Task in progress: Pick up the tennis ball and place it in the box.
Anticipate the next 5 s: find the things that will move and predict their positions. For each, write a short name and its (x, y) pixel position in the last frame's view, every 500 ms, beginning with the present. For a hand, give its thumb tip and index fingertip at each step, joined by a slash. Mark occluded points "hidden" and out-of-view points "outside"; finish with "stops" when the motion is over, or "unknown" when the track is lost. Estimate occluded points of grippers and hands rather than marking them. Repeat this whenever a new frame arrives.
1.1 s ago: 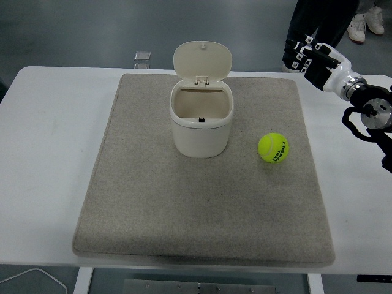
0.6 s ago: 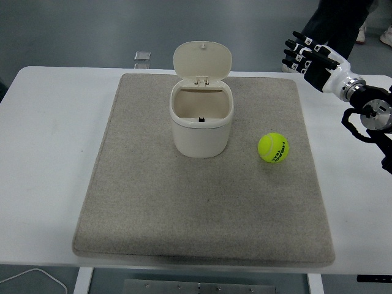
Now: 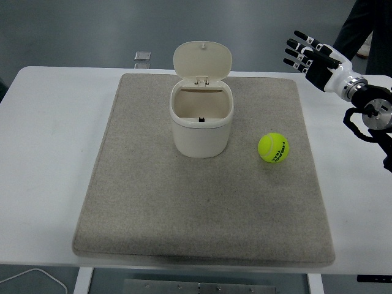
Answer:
yellow tennis ball: (273, 148) (273, 148) (273, 148) (273, 148) (273, 148) (273, 148) (273, 148) (275, 148) (277, 129) (263, 104) (229, 94)
black and white robot hand: (304, 52)/(295, 32) (308, 55)/(300, 32) (279, 65)/(282, 33) (278, 106)/(269, 67) (282, 143)/(258, 105) (281, 161)/(255, 127) (277, 163)/(254, 136) (276, 164)/(257, 141) (278, 146)/(259, 122) (264, 123)/(242, 97) (231, 114)/(207, 86)

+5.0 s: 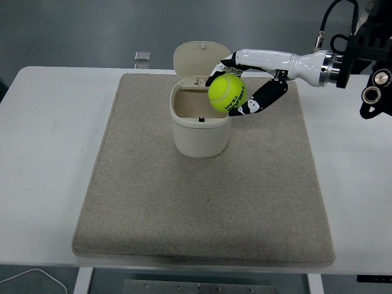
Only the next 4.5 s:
yellow tennis ball: (227, 94) (218, 86) (216, 86) (210, 115) stops
black and white robot hand: (229, 114)/(206, 85) (217, 106)/(198, 77) (215, 105)/(195, 76) (217, 107)/(193, 67) (256, 111)/(230, 68) (271, 78)/(265, 40) (289, 56)/(288, 27) (310, 53)/(302, 27) (310, 56)/(303, 30) (309, 58)/(303, 31)

